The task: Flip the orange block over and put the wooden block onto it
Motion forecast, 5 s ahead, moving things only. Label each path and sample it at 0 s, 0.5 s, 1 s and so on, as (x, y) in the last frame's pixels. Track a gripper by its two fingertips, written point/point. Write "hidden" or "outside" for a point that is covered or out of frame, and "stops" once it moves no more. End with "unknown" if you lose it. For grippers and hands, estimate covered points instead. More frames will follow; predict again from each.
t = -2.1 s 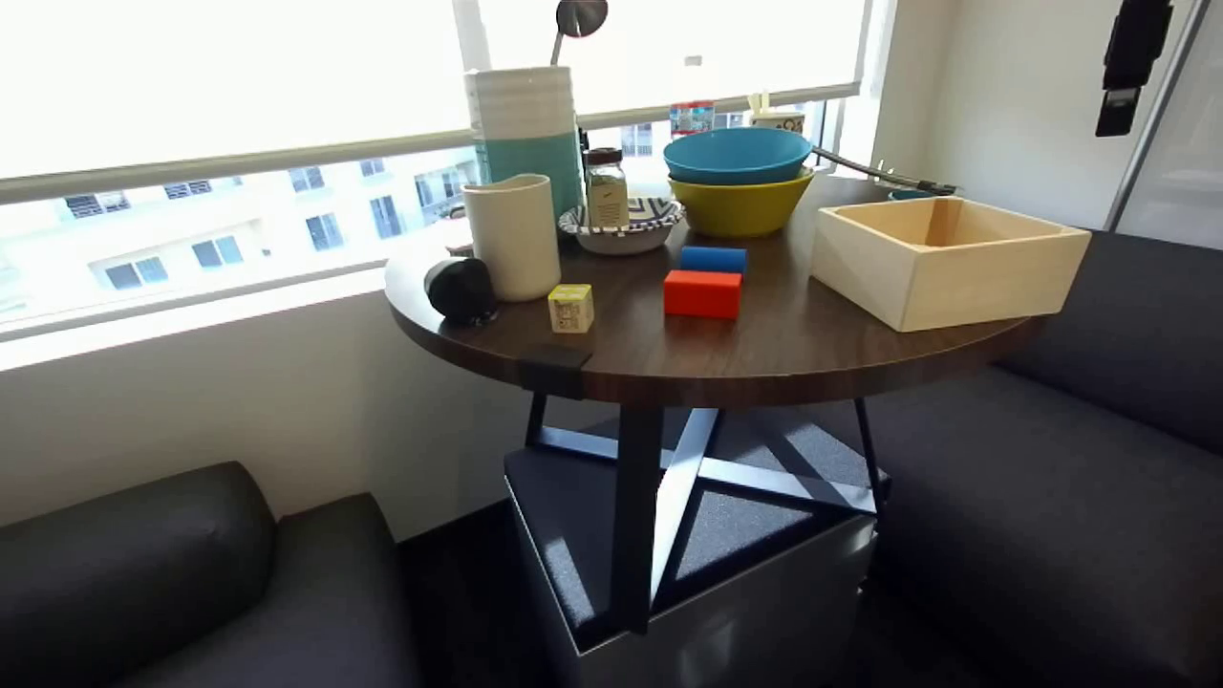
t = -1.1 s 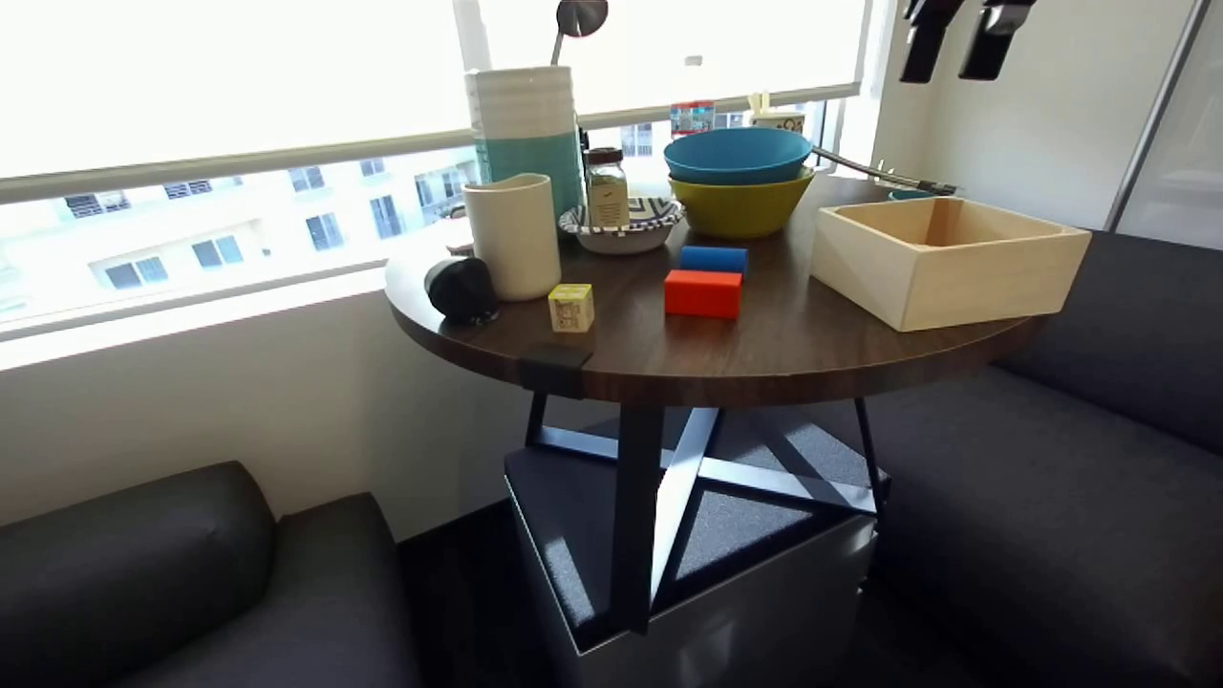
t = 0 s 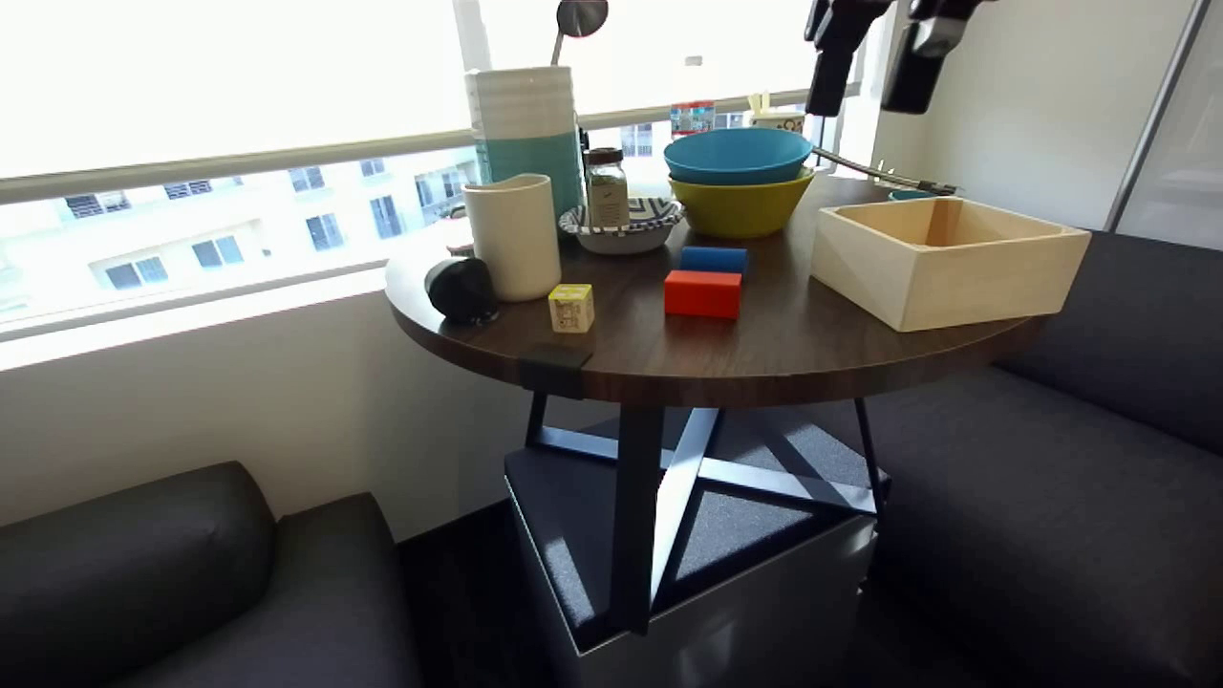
orange rectangular block: (703, 294) (703, 294) (703, 294) (703, 294) (703, 294) (703, 294) (702, 293) (698, 285) (689, 263) (679, 273) (687, 287)
gripper: (825, 117)/(899, 117) (724, 177)/(739, 201) (716, 198)/(725, 225) (689, 223)/(687, 254) (685, 259)/(679, 295) (672, 271)/(660, 300) (672, 286)/(663, 307) (665, 284)/(659, 295) (652, 255)/(645, 262) (607, 231)/(597, 236) (663, 287)/(657, 298)

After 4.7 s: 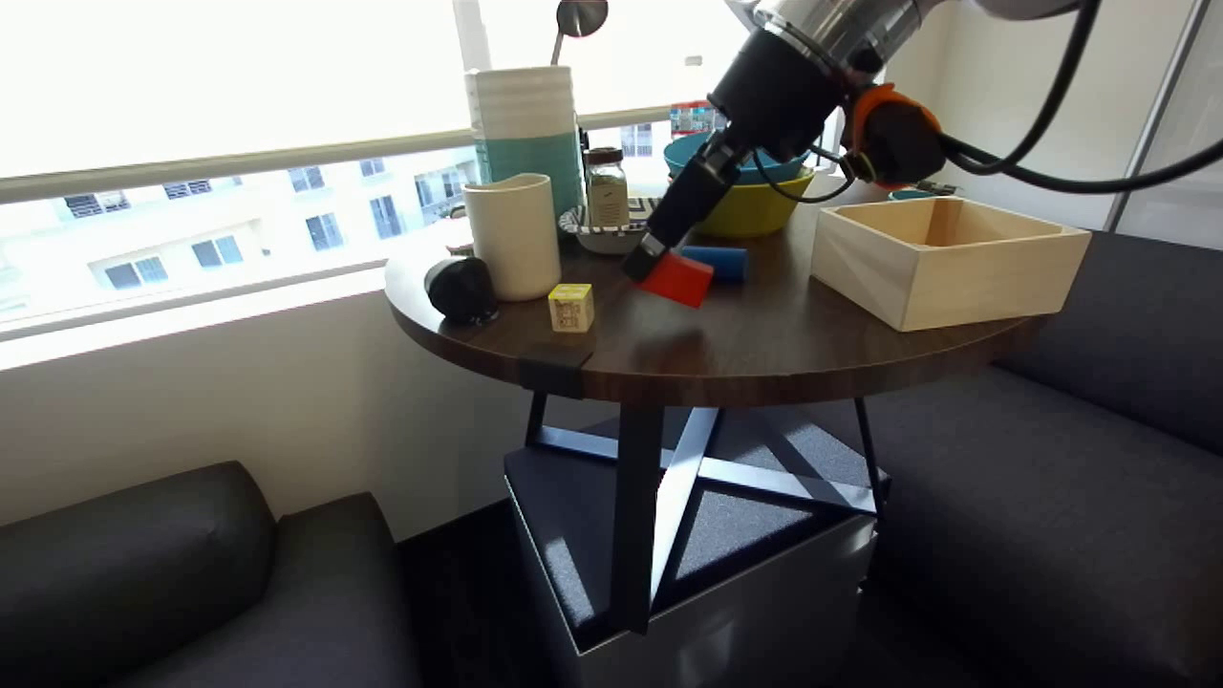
orange rectangular block: (675, 277) (698, 295) stops
gripper: (637, 268)/(630, 275) (665, 285)/(660, 298) (681, 260)/(670, 290) (725, 269)/(721, 300) (728, 287)/(726, 314) (730, 300)/(729, 320) (735, 286)/(733, 318) (727, 296)/(726, 329) (696, 272)/(686, 303) (696, 284)/(686, 314) (706, 296)/(697, 328)

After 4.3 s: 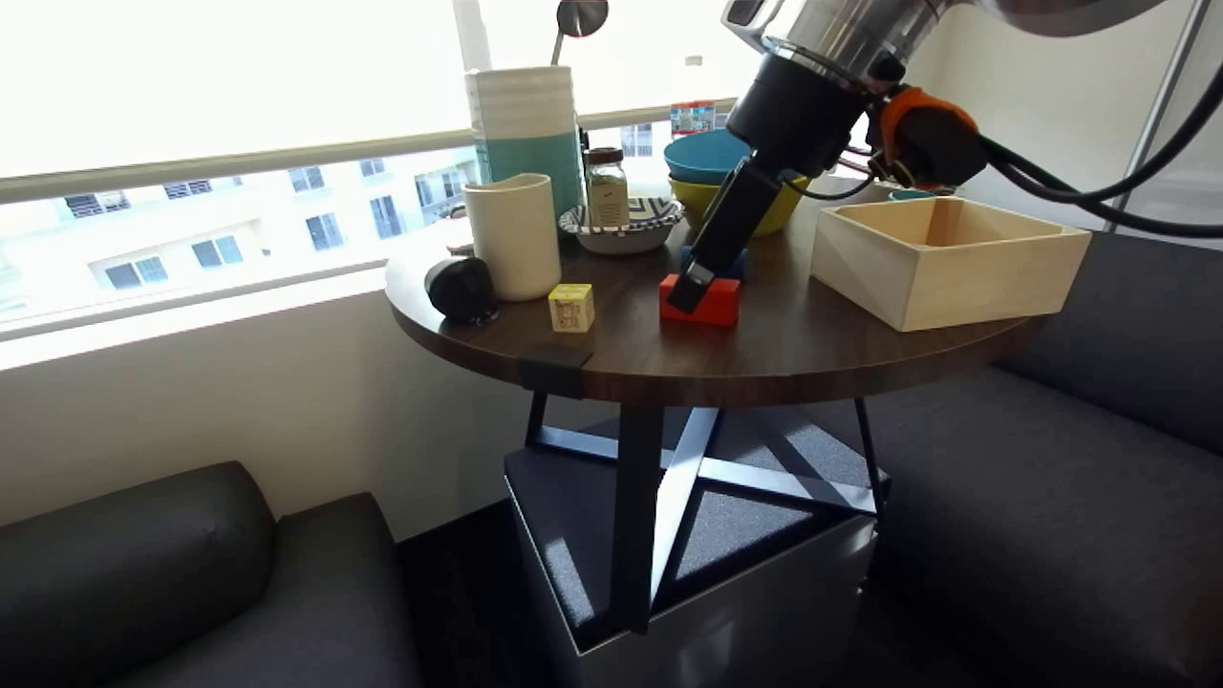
orange rectangular block: (699, 300) (699, 299) (699, 298) (700, 298) (715, 294) (742, 285) (777, 278) (804, 273) (833, 262) (853, 246) (853, 235)
gripper: (690, 278)/(679, 308) (703, 291)/(693, 323) (704, 300)/(696, 323) (702, 305)/(697, 318) (714, 309)/(710, 320) (747, 290)/(747, 304) (777, 278)/(786, 295) (800, 275)/(817, 294) (827, 254)/(849, 272) (850, 241)/(874, 257) (847, 228)/(871, 243)

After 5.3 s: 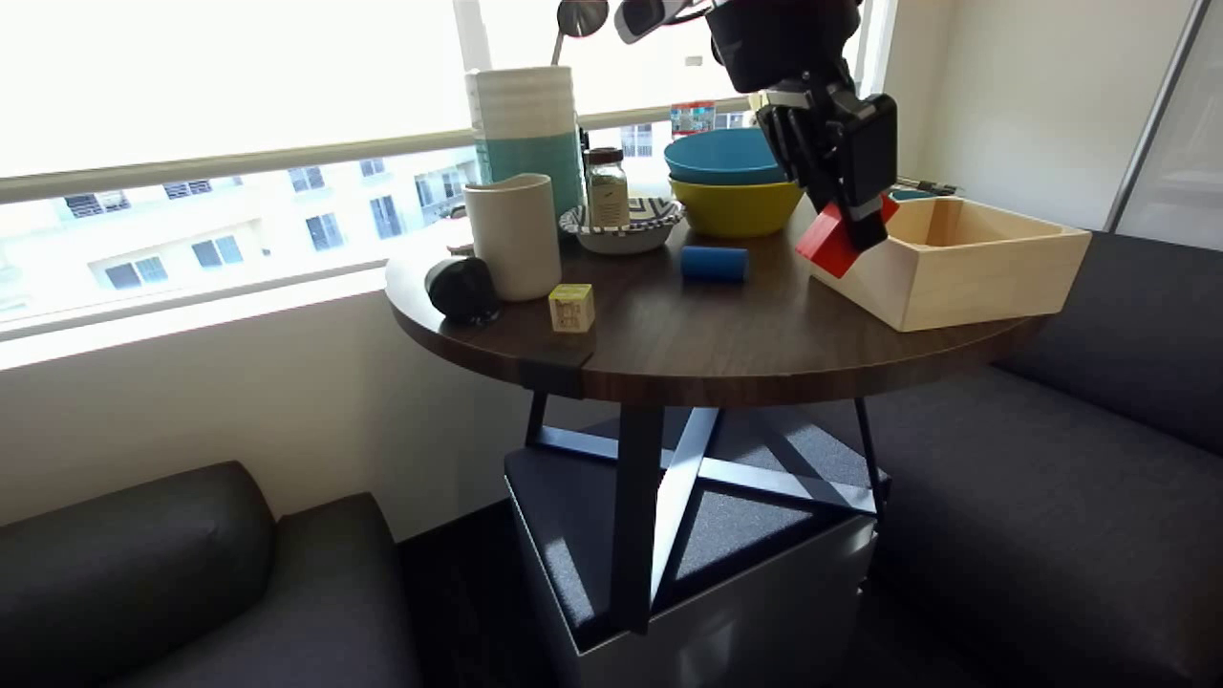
orange rectangular block: (847, 233) (832, 239) (835, 246) (839, 253) (843, 260) (868, 261) (870, 268) (888, 260) (879, 264) (868, 281) (856, 298)
gripper: (842, 229)/(866, 243) (830, 235)/(852, 249) (826, 237)/(848, 251) (826, 237)/(848, 251) (838, 255)/(862, 270) (867, 248)/(895, 262) (858, 268)/(885, 281) (884, 255)/(912, 267) (876, 258)/(903, 269) (868, 257)/(899, 272) (835, 242)/(894, 273)

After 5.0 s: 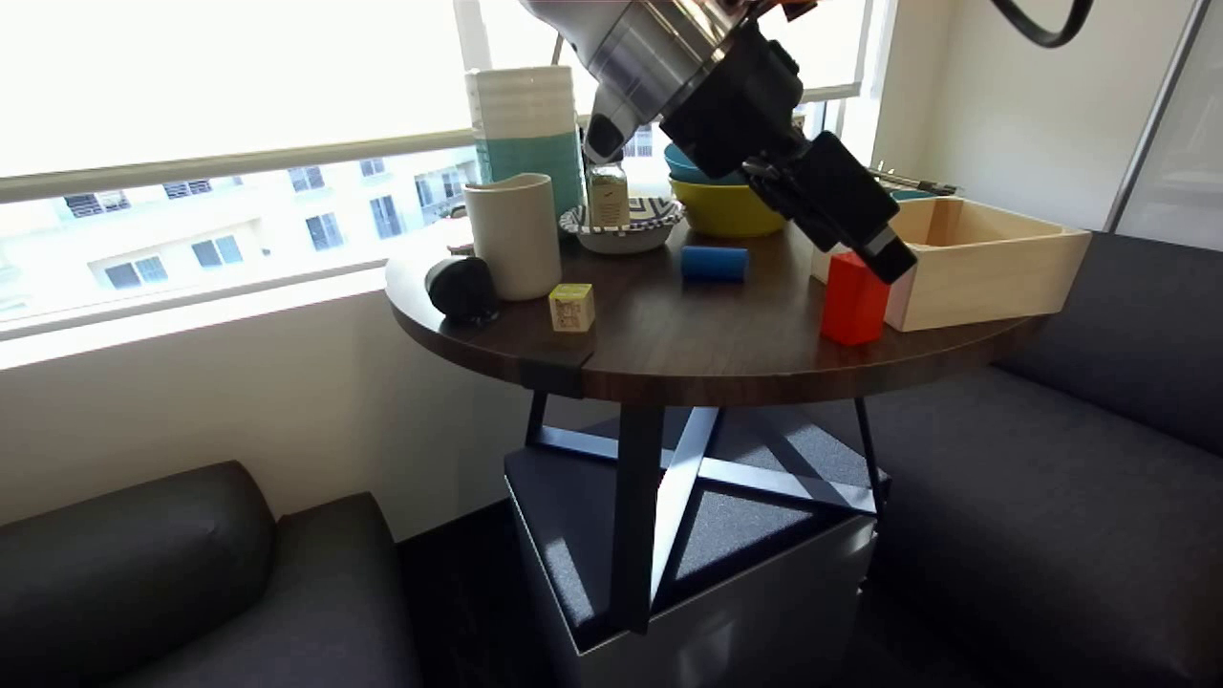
wooden alphabet block: (571, 308) (571, 308) (571, 308) (571, 308) (571, 308) (575, 304) (614, 283) (683, 247) (751, 211) (825, 202) (852, 219)
gripper: (835, 242)/(894, 273) (743, 223)/(776, 257) (652, 229)/(646, 262) (633, 235)/(621, 271) (585, 245)/(562, 283) (580, 272)/(560, 306) (579, 288)/(570, 302) (632, 256)/(625, 270) (733, 202)/(737, 217) (810, 191)/(828, 207) (834, 214)/(862, 229)

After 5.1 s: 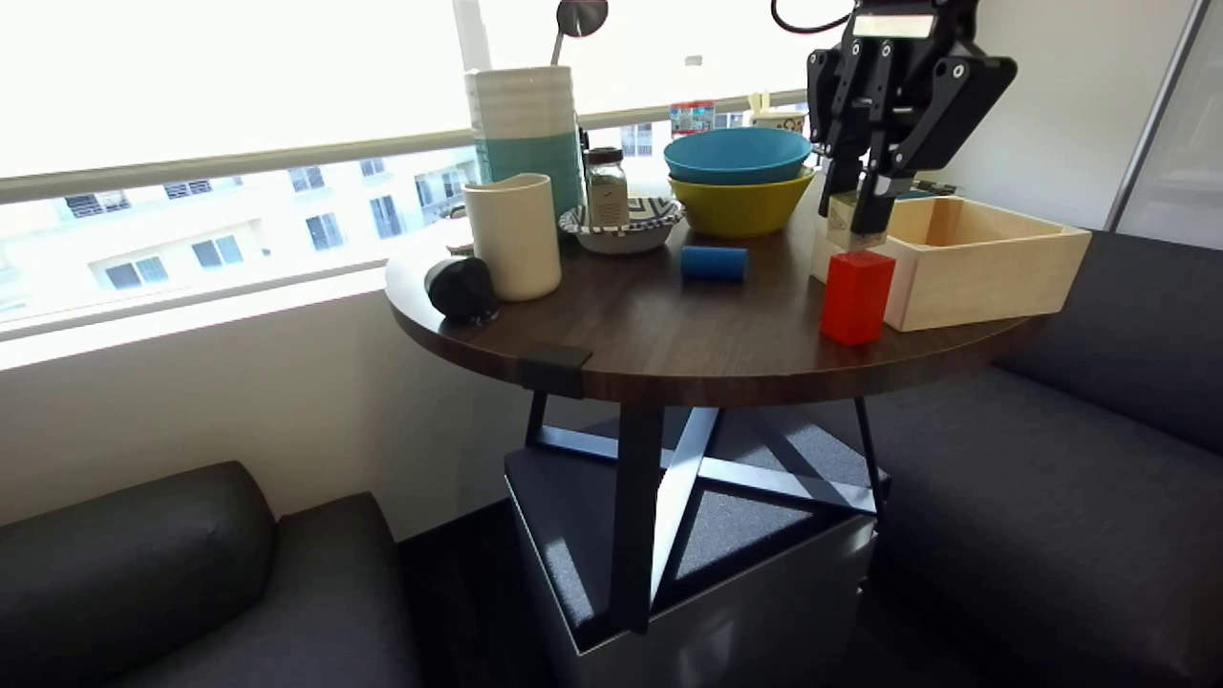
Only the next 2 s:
gripper: (835, 215)/(863, 231) (839, 223)/(870, 237) (845, 226)/(877, 239) (831, 205)/(900, 231) (857, 136)/(920, 155)

